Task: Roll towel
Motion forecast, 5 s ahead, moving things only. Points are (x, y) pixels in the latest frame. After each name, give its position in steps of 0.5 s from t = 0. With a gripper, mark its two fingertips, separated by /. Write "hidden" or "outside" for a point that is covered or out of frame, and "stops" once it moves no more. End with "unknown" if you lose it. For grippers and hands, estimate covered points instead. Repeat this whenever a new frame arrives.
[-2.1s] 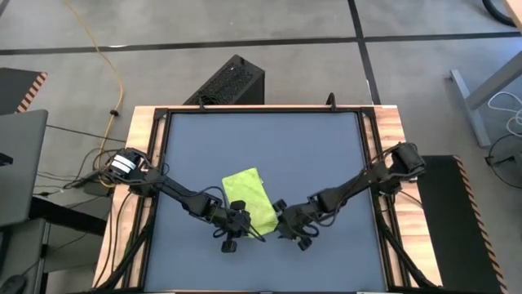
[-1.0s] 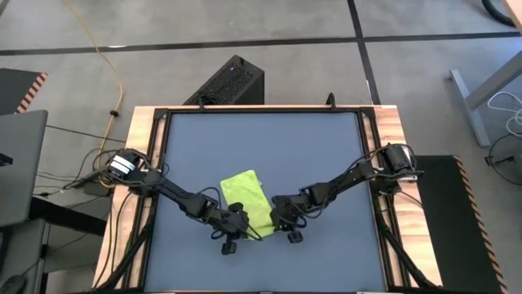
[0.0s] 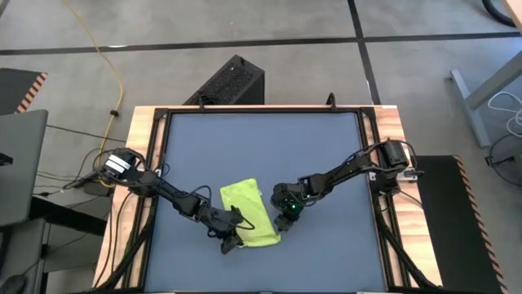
robot's left gripper: (238, 246)/(238, 246) (237, 246)/(237, 246) (238, 245)/(238, 245) (240, 245)/(240, 245) (243, 245)/(243, 245) (241, 249)/(241, 249) (239, 251)/(239, 251) (236, 251)/(236, 254) (246, 245)/(245, 249) (251, 243)/(251, 251) (253, 248)/(254, 252)
robot's right gripper: (278, 230)/(279, 228) (275, 231)/(277, 226) (274, 247)/(271, 239) (274, 247)/(272, 239) (271, 247)/(269, 239) (272, 241)/(272, 241) (274, 246)/(274, 246) (269, 239)/(269, 239) (267, 237)/(267, 236) stops

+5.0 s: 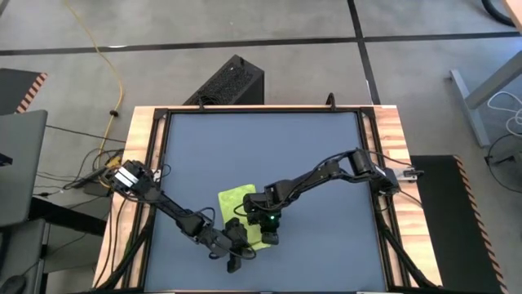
robot's left gripper: (253, 248)/(254, 252) (250, 251)/(250, 251) (250, 250)/(250, 250) (248, 248)/(248, 248) (248, 247)/(248, 247) (250, 246)/(250, 246) (250, 246)/(251, 250) (247, 235)/(248, 241) (248, 244)/(247, 250) (245, 247)/(245, 253) (242, 247)/(241, 253)
robot's right gripper: (265, 236)/(265, 235) (263, 235)/(264, 233) (273, 237)/(272, 230) (267, 248)/(265, 241) (265, 249)/(264, 240) (269, 244)/(267, 236) (268, 242)/(266, 235) (269, 240)/(269, 240) stops

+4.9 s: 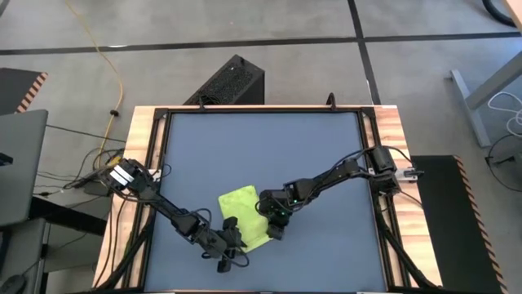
lime green towel: (246, 219) (246, 219) (246, 221) (245, 221) (245, 221) (245, 221) (245, 221) (245, 221) (247, 223) (255, 226) (255, 226)
robot's left gripper: (244, 247)/(243, 254) (240, 248)/(240, 248) (243, 251)/(243, 251) (243, 252)/(243, 252) (243, 252)/(243, 252) (243, 252)/(243, 252) (243, 252)/(243, 252) (244, 252)/(244, 252) (245, 256)/(245, 256) stops
robot's right gripper: (270, 237)/(270, 237) (271, 241)/(272, 239) (274, 245)/(272, 239) (274, 246)/(272, 241) (272, 247)/(270, 242) (272, 242)/(268, 233) (276, 253)/(268, 240) (272, 247)/(266, 235) (270, 240)/(269, 238) (275, 247)/(275, 246) (278, 241)/(278, 241)

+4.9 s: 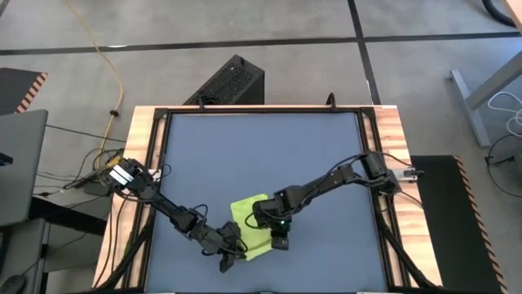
robot's left gripper: (243, 257)/(244, 259) (255, 245)/(254, 251) (253, 244)/(252, 251) (257, 245)/(257, 258) (252, 251)/(252, 251) (251, 254)/(251, 254) (246, 253)/(246, 253) (244, 255)/(244, 255) (240, 254)/(240, 259) (239, 241)/(239, 247) (246, 240)/(246, 249)
robot's right gripper: (277, 243)/(277, 242) (276, 239)/(276, 239) (275, 238)/(275, 238) (274, 236)/(274, 236) (274, 238)/(275, 236) (273, 239)/(275, 232) (268, 244)/(265, 234) (269, 245)/(268, 241) (268, 241)/(268, 241) stops

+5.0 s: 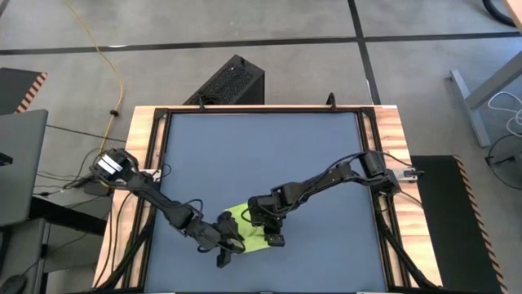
lime green towel: (249, 228) (249, 228) (248, 228) (247, 232) (246, 235) (245, 237) (245, 237) (245, 238) stops
robot's left gripper: (246, 240)/(246, 249) (244, 238)/(245, 250) (242, 242)/(243, 251) (243, 256)/(243, 256) (235, 260)/(235, 260) (231, 259)/(231, 259) (231, 257)/(231, 257) (230, 259)/(230, 259) stops
robot's right gripper: (265, 240)/(265, 240) (265, 241)/(265, 241) (262, 241)/(262, 241) (264, 246)/(264, 245) (259, 246)/(259, 245) (262, 243)/(262, 239) (269, 255)/(265, 247) (276, 254)/(273, 246) (269, 263)/(263, 258) (263, 263)/(258, 260) (264, 260)/(263, 260)

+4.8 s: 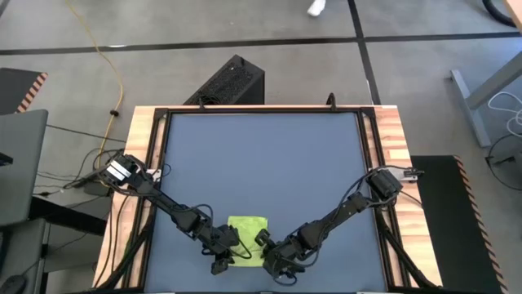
lime green towel: (247, 242) (248, 241) (248, 241) (248, 241) (250, 243) (250, 242) (250, 242) (250, 242) (251, 241) (242, 253) (243, 252)
robot's left gripper: (231, 260)/(231, 262) (231, 261)/(231, 264) (227, 254)/(228, 258) (228, 248)/(227, 256) (221, 258)/(216, 266) (231, 253)/(226, 252) (227, 259)/(223, 257) (231, 255)/(228, 253) (232, 253)/(230, 252) (219, 273)/(219, 273) (223, 273)/(223, 273)
robot's right gripper: (264, 261)/(261, 258) (264, 261)/(263, 260) (263, 264)/(263, 264) (264, 265)/(264, 265) (262, 265)/(262, 265) (261, 263)/(261, 263) (260, 262)/(260, 262) (260, 263)/(260, 263) (260, 264)/(260, 264) (262, 270)/(262, 270) (264, 265)/(264, 265)

